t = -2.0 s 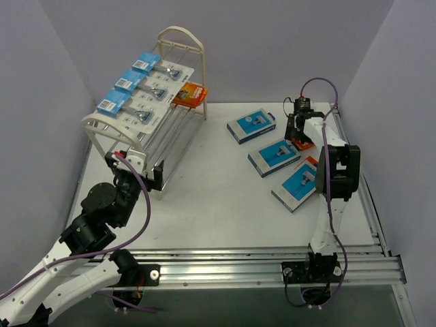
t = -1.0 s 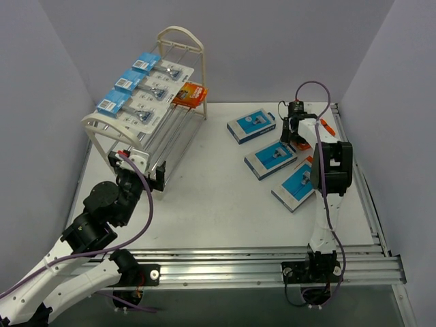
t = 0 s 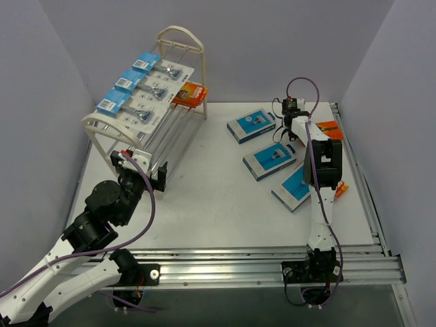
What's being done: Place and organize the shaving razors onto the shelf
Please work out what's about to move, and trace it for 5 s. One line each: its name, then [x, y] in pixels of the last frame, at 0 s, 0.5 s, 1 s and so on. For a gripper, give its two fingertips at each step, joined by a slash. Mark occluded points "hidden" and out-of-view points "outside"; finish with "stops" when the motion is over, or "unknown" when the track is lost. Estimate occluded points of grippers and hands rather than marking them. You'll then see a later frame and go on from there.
orange razor box: [320, 132] [320, 136] [301, 134] [285, 133] [260, 133] [242, 143] [224, 153] [218, 157] [209, 167] [203, 201] [195, 227]
robot's left gripper: [139, 151]/[167, 162] [138, 151]/[166, 162] [137, 152]/[166, 162] [150, 155]/[176, 169] [171, 159]/[195, 177] [211, 169]/[232, 190] [217, 164]/[240, 180] [205, 170]/[212, 173] [194, 174]/[202, 178] [188, 199]/[194, 206] [179, 223]/[183, 231]
robot's right gripper: [301, 136]/[303, 136] [300, 134]/[301, 134] [297, 115]/[297, 115] [287, 125]/[287, 125] [272, 125]/[272, 125] [241, 145]/[241, 145] [224, 149]/[224, 149] [231, 152]/[231, 152] [244, 153]/[251, 157] [235, 167]/[247, 161] [233, 204]/[234, 185]

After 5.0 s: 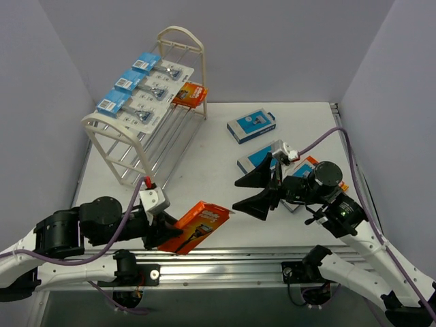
orange razor box: [195, 228] [195, 242] [200, 243] [201, 222] [219, 180] [214, 145] [191, 121] [174, 122] [170, 117] [170, 112] [169, 111]
robot's left gripper: [179, 223]/[183, 231] [183, 236]/[185, 243] [185, 236]/[188, 244] [173, 220]/[185, 240] [145, 198]/[165, 214] [129, 186]/[155, 196] stops
robot's right gripper: [233, 204]/[234, 185] [226, 227]/[222, 209] [215, 233]/[214, 229] [213, 229]/[213, 227] [237, 173]/[239, 173] [230, 145]/[231, 146] [205, 121]/[206, 122] [188, 123]/[189, 123] [181, 119]/[182, 120] [178, 112]/[179, 113] [177, 112]/[178, 113]

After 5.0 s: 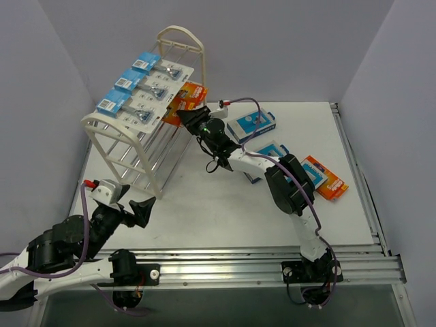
robot's right gripper: [177, 112]/[178, 113] [174, 110]/[179, 115] [173, 108]/[180, 114] [175, 110]/[180, 114] [173, 114]/[176, 116] [169, 114]/[175, 118] [167, 112]/[177, 118] [169, 112]/[180, 118] [172, 119]/[185, 125] [174, 114]/[188, 121] [222, 132]/[237, 139]

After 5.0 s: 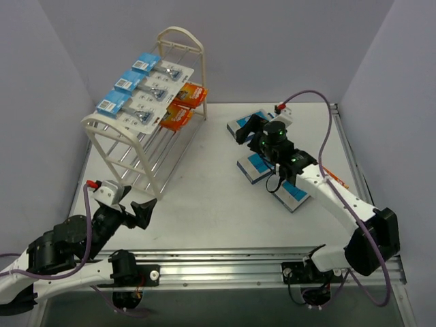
orange razor box: [323, 178] hidden hidden [323, 178] [322, 178] [322, 177] [320, 175] [321, 169] [327, 173] [327, 178] [327, 178]
blue razor box: [299, 185] [299, 185] [299, 185] [299, 185] [299, 185] [299, 185] [296, 183] [291, 179] stops
robot's right gripper: [236, 131]/[253, 139] [287, 162]/[306, 174] [320, 177]/[334, 194] [334, 189]/[342, 209] [338, 183]/[344, 200] [337, 181]/[340, 191] [332, 185]/[333, 186] [333, 178]/[334, 179] [349, 161]/[349, 161] [337, 173]/[341, 183] [338, 181]/[344, 195]

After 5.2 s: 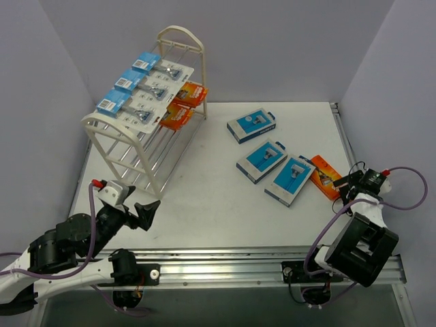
orange razor box: [327, 178] [327, 178] [326, 177] [323, 174] [322, 172] [329, 156] [313, 143] [272, 140] [230, 149] [205, 152] [193, 150]
robot's left gripper: [135, 187]/[160, 201] [137, 186]/[161, 200] [138, 186]/[163, 200] [138, 186]/[163, 200] [138, 186]/[163, 200] [136, 186]/[161, 200] [135, 186]/[160, 200] [133, 186]/[157, 200] [128, 186]/[152, 199] stops
robot's right gripper: [336, 185]/[343, 200] [337, 185]/[344, 200] [338, 181]/[345, 194] [336, 183]/[339, 189] [334, 185]/[334, 185] [345, 167]/[345, 168] [336, 152]/[337, 152] [293, 148]/[294, 148] [248, 154]/[248, 154] [226, 154]/[227, 155] [214, 155]/[215, 156]

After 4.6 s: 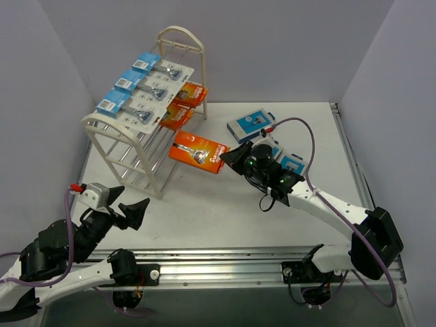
orange razor box: [199, 152] [191, 150] [177, 146] [164, 143] [158, 141] [152, 139] [147, 138] [144, 141] stops
robot's right gripper: [221, 156]/[221, 156] [213, 154]/[214, 155] [201, 151]/[202, 151] [183, 147]/[184, 148] [171, 146]/[172, 146] [166, 143]/[167, 143] [166, 143]/[167, 143] [163, 141]/[167, 145] [159, 140]/[169, 149] [171, 140]/[183, 152] [239, 136]/[252, 148]

